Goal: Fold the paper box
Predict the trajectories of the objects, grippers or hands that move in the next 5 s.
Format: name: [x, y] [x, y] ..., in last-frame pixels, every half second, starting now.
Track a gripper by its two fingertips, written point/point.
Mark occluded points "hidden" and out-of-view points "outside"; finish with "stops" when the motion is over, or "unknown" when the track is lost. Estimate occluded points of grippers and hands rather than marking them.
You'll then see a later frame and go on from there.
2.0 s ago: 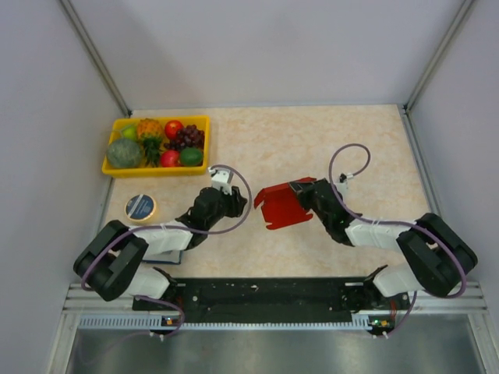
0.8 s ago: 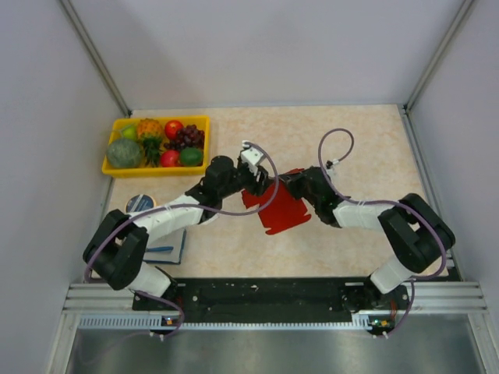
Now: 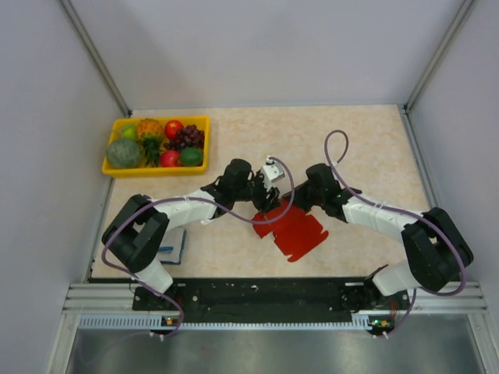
red paper box: [290, 227] [289, 226] [284, 220] [281, 213] [279, 211] [281, 212] [281, 213] [281, 214] [281, 214] [282, 213] [286, 215]
robot's left gripper: [276, 193]/[282, 204] [276, 198]/[276, 198] [264, 198]/[264, 198] [262, 194]/[262, 194] [264, 192]/[264, 192] [263, 195]/[263, 195] [262, 195]/[262, 195] [262, 195]/[262, 195] [262, 197]/[262, 197] [271, 199]/[271, 199] [282, 202]/[282, 202]
robot's right gripper: [285, 196]/[285, 196] [283, 189]/[295, 201] [291, 206]/[291, 206] [278, 214]/[278, 214] [275, 212]/[275, 212] [276, 210]/[276, 210] [278, 216]/[278, 216] [278, 216]/[278, 216] [277, 212]/[277, 212] [273, 211]/[273, 211] [285, 214]/[285, 214]

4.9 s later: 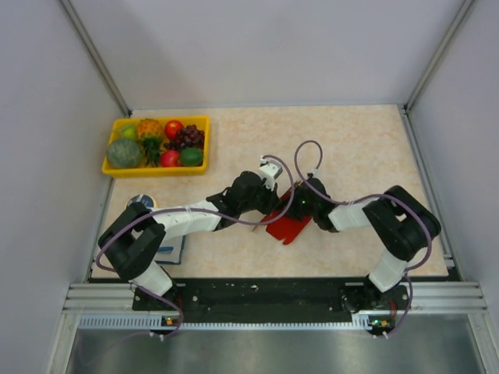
red paper box: [285, 214] [288, 216] [287, 217] [287, 220] [286, 220] [285, 216] [283, 212] [283, 210] [281, 208] [278, 206] [278, 206]
robot's left gripper: [280, 202]/[280, 202] [281, 201]/[281, 201] [277, 199]/[277, 199] [274, 198]/[274, 198] [274, 199]/[276, 201] [241, 203]/[248, 206] [245, 221]/[251, 225] [253, 218]/[260, 222] [249, 216]/[260, 220] [244, 209]/[256, 212] [256, 194]/[273, 198]
robot's right gripper: [275, 209]/[275, 209] [298, 198]/[309, 208] [279, 190]/[286, 200] [279, 190]/[286, 198] [280, 196]/[280, 196] [277, 195]/[277, 195] [275, 193]/[275, 193] [276, 191]/[276, 191] [274, 190]/[274, 190] [270, 188]/[270, 189] [268, 187]/[269, 189]

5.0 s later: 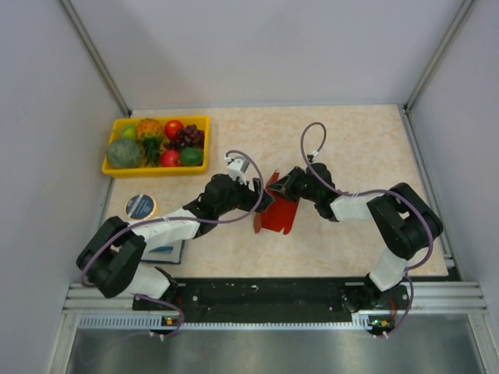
red paper box: [278, 206] [279, 210] [279, 210] [279, 210] [283, 212] [287, 209] [290, 208] [290, 208] [290, 207] [287, 206] [283, 206]
robot's left gripper: [256, 194]/[273, 198] [263, 198]/[268, 200] [263, 198]/[267, 200] [263, 198]/[267, 200] [240, 192]/[247, 194] [248, 214]/[252, 216] [258, 212]/[265, 217] [258, 207]/[268, 213] [257, 203]/[267, 207] [255, 197]/[265, 199] [256, 191]/[269, 195]
robot's right gripper: [268, 187]/[269, 189] [271, 188]/[276, 194] [269, 185]/[272, 189] [270, 188]/[270, 188] [282, 192]/[282, 192] [288, 188]/[288, 188] stops

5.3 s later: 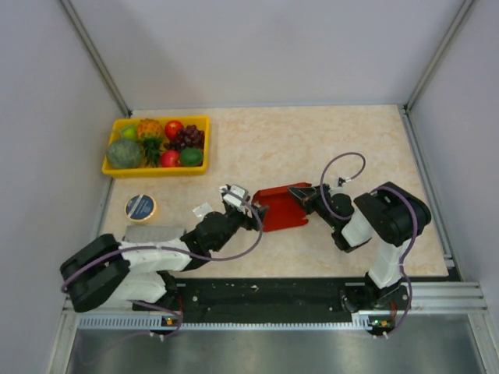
robot's left gripper: [250, 196]/[266, 205] [241, 200]/[249, 202] [253, 200]/[263, 206] [252, 194]/[262, 199] [248, 189]/[263, 195] [251, 187]/[265, 193] [253, 185]/[268, 192] [231, 185]/[242, 188] [239, 193]/[250, 197] [244, 189]/[255, 194] [249, 189]/[259, 195]

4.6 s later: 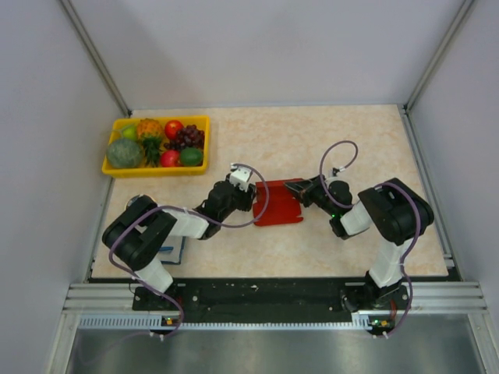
red paper box: [278, 203] [283, 201] [288, 201] [291, 202] [292, 203] [293, 203] [289, 203] [283, 202] [279, 205] [276, 203] [274, 201]
robot's left gripper: [244, 188]/[255, 193] [250, 189]/[259, 196] [255, 194]/[264, 201] [261, 202]/[266, 205] [263, 205]/[269, 209] [264, 201]/[274, 207] [260, 195]/[265, 197] [253, 187]/[257, 188] [250, 189]/[253, 188] [248, 190]/[250, 190] [251, 183]/[252, 182]

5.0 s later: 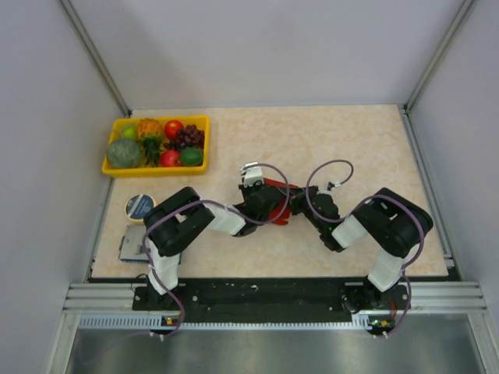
red paper box: [274, 201] [271, 200] [267, 202] [266, 203] [266, 203] [266, 203] [266, 203] [267, 201] [263, 204] [259, 208] [258, 210]
robot's left gripper: [251, 183]/[252, 182] [243, 189]/[244, 189] [230, 194]/[252, 195] [226, 187]/[245, 187] [237, 199]/[249, 195] [236, 197]/[250, 199] [231, 200]/[244, 203] [239, 188]/[245, 189] [240, 186]/[240, 186] [233, 193]/[233, 193] [234, 193]/[234, 193]
robot's right gripper: [277, 187]/[277, 187] [276, 188]/[276, 188] [290, 181]/[291, 182] [293, 190]/[304, 191] [291, 185]/[302, 186] [295, 185]/[307, 186] [298, 181]/[310, 182] [299, 185]/[310, 186] [299, 191]/[311, 192] [276, 184]/[285, 186] [268, 191]/[275, 193]

